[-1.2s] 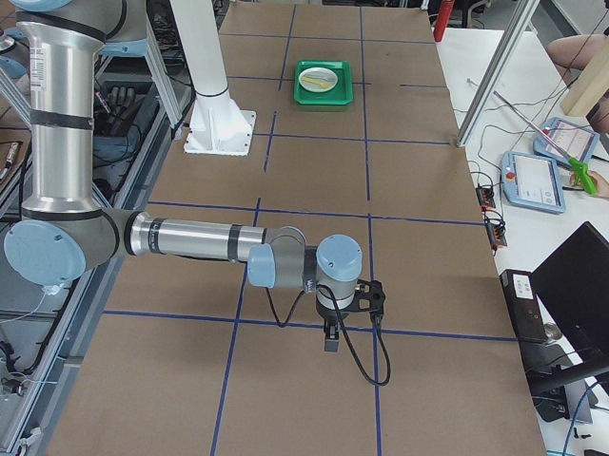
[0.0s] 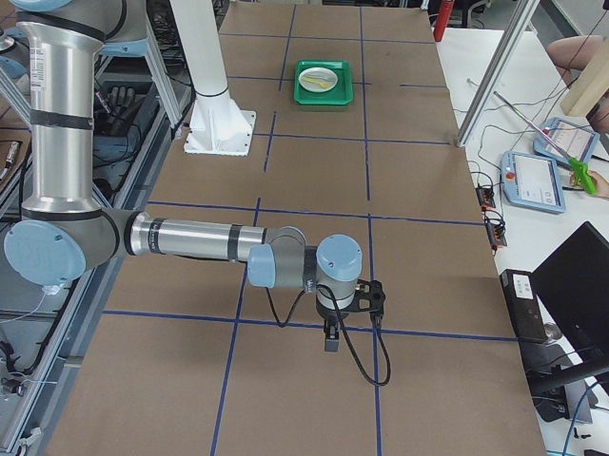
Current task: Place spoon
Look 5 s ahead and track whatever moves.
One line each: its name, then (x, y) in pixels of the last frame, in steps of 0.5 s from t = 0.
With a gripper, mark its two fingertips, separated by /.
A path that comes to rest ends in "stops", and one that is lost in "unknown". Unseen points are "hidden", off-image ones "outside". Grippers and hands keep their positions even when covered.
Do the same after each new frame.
left gripper: outside outside (345, 47)/(346, 45) (328, 69)/(329, 67) (320, 81)/(321, 78) (320, 83)/(321, 80) (318, 85)/(319, 82) (315, 86)/(317, 83) (314, 87)/(316, 84) (317, 85)/(319, 82) (320, 82)/(322, 80)

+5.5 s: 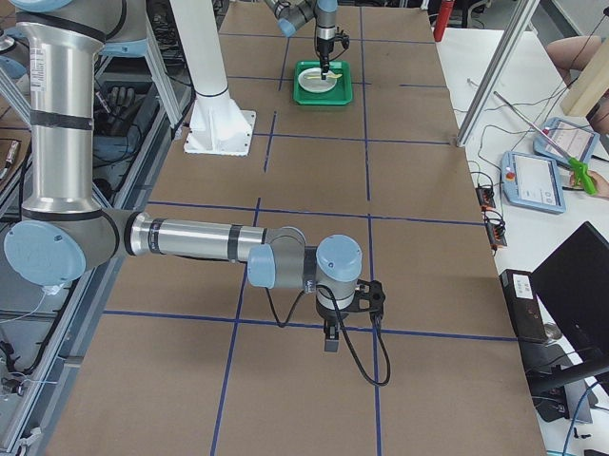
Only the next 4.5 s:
yellow plastic spoon: (325, 76) (327, 85) (328, 93) stops
left gripper: (324, 80)/(324, 78) (326, 89)/(326, 87) (327, 96)/(327, 94) (326, 98)/(326, 95) outside outside outside outside outside outside

